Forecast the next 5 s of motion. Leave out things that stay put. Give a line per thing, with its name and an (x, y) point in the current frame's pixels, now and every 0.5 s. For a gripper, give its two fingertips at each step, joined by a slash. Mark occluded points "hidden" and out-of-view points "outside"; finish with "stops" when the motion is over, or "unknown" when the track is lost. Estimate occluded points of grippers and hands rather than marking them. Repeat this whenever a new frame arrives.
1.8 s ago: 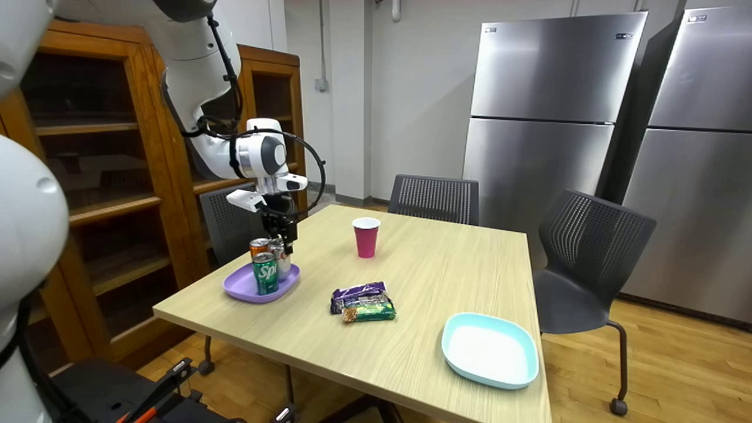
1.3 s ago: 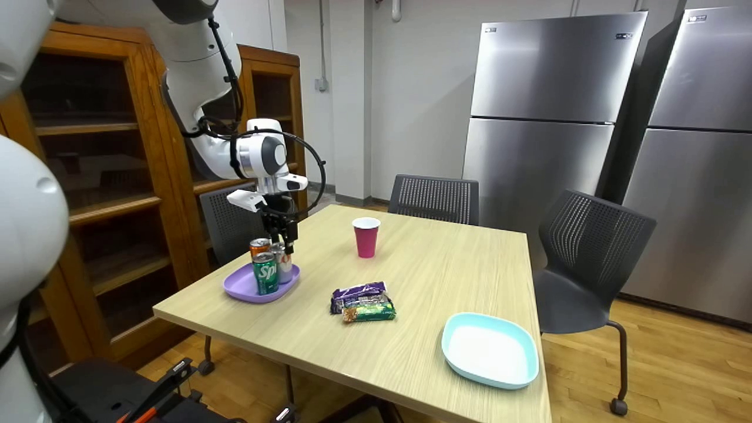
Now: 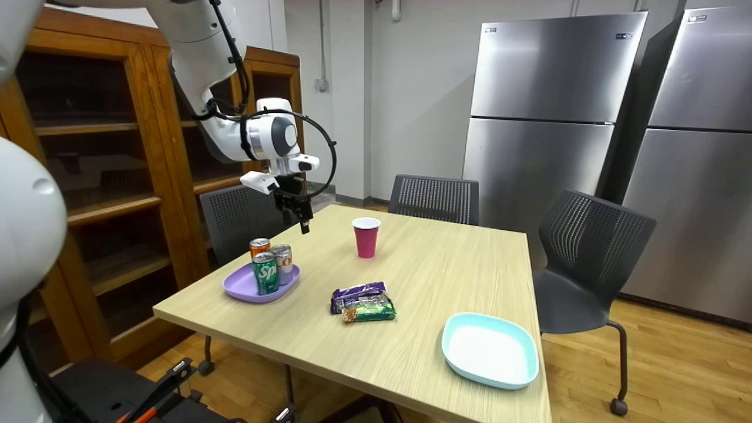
gripper: (307, 232)/(289, 225) (324, 232)/(306, 224) (342, 242)/(324, 234) (358, 254)/(339, 244) (361, 262)/(343, 252) (361, 262)/(343, 252) (363, 268)/(345, 257) (366, 278)/(348, 267) (369, 286)/(351, 274) (371, 291)/(353, 280) (371, 294)/(354, 283)

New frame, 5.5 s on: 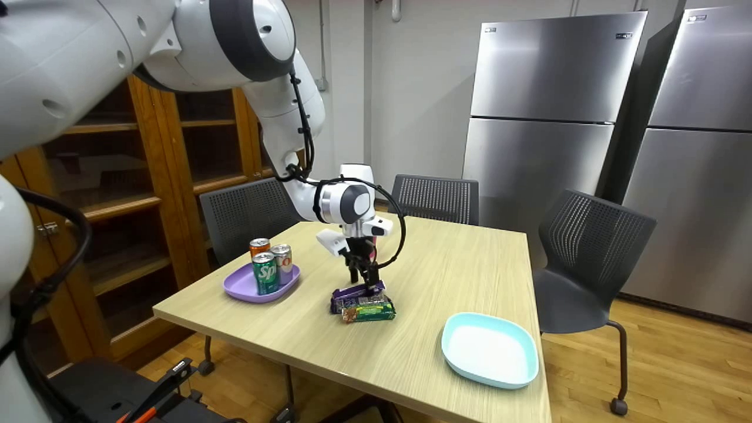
purple snack bar: (358, 290) (355, 288) (355, 285) (370, 279) (390, 272) (408, 274) (423, 282) (443, 294) (467, 309) (477, 315) (483, 321)
gripper: (371, 295)/(355, 283) (369, 294)/(357, 283) (367, 288)/(362, 284) (381, 282)/(378, 278) (402, 275)/(400, 271) (419, 279)/(418, 274) (434, 288)/(435, 283) (451, 303)/(453, 297) (480, 321)/(483, 316) (495, 333)/(498, 328) (493, 332)/(496, 327)

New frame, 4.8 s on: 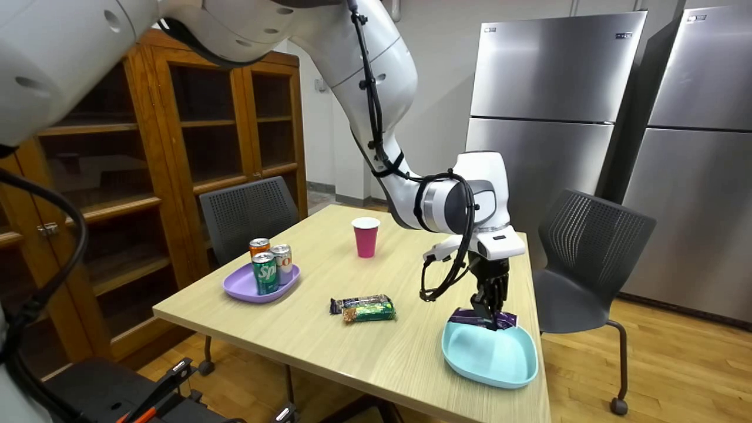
purple snack bar: (483, 318) (484, 324) (489, 329) (493, 338) stops
gripper: (494, 331)/(497, 326) (494, 337)/(497, 331) (499, 342)/(502, 337) (495, 339)/(504, 326) (473, 315)/(484, 296) (440, 300)/(446, 283) (414, 300)/(413, 285) (396, 305)/(391, 290) (384, 314)/(377, 299) (379, 321)/(372, 305) (375, 317)/(369, 300)

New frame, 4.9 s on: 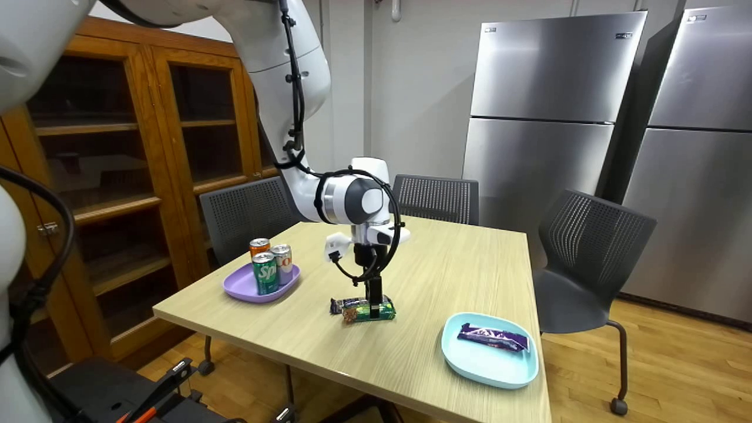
green granola bar: (369, 313) (369, 313) (369, 314) (369, 316) (370, 317) (372, 315) (379, 302) (395, 293) (416, 293) (435, 302) (461, 312)
gripper: (376, 318)/(369, 301) (372, 321)/(367, 304) (373, 325)/(368, 307) (374, 327)/(371, 311) (375, 323)/(373, 316) (376, 322)/(375, 315) (383, 307)/(382, 300) (400, 297)/(398, 289) (422, 300)/(421, 291) (440, 309)/(441, 300) (467, 321)/(468, 311)

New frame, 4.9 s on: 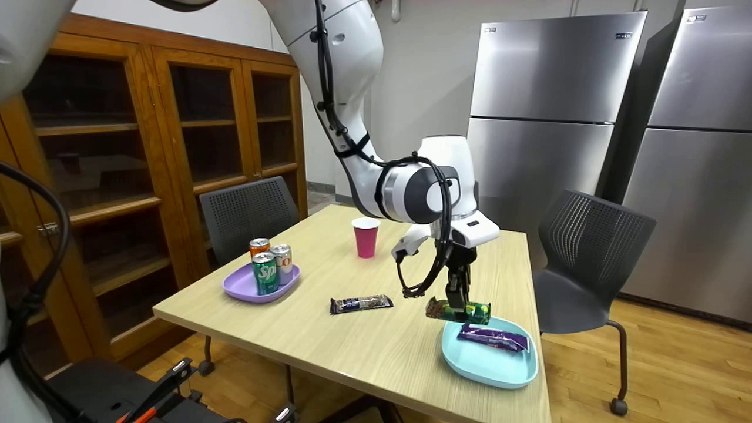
green granola bar: (458, 311) (479, 318) (482, 325) (484, 331) (485, 338) stops
gripper: (463, 320)/(464, 310) (485, 328)/(486, 317) (484, 335)/(487, 325) (488, 341)/(491, 331) (490, 344)/(492, 334) (488, 346)/(491, 330) (481, 339)/(486, 315) (454, 320)/(455, 299) (425, 307)/(419, 289) (400, 303)/(390, 286) (382, 302)/(370, 285)

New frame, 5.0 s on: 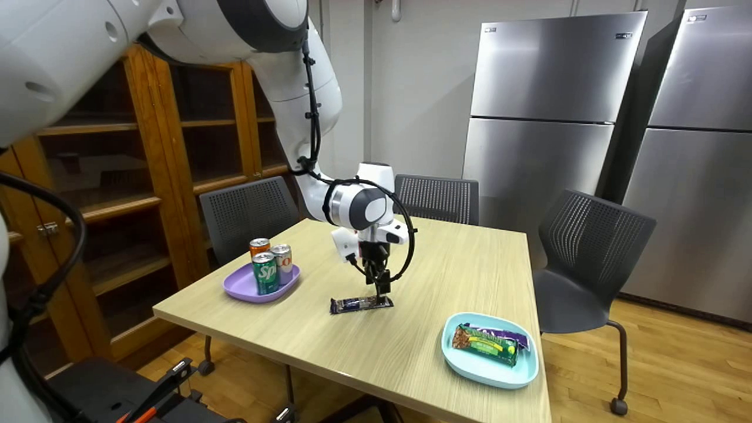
dark blue snack bar: (361, 304) (361, 304) (361, 303) (361, 302) (365, 298) (389, 284) (420, 289) (451, 295) (475, 302) (481, 310) (487, 319)
gripper: (382, 302)/(370, 285) (377, 306)/(364, 288) (376, 308)/(363, 290) (372, 306)/(366, 298) (375, 300)/(370, 294) (401, 287)/(395, 280) (441, 287)/(436, 281) (474, 299)/(469, 291) (490, 309)/(487, 300) (497, 317)/(494, 308) (502, 326)/(500, 317)

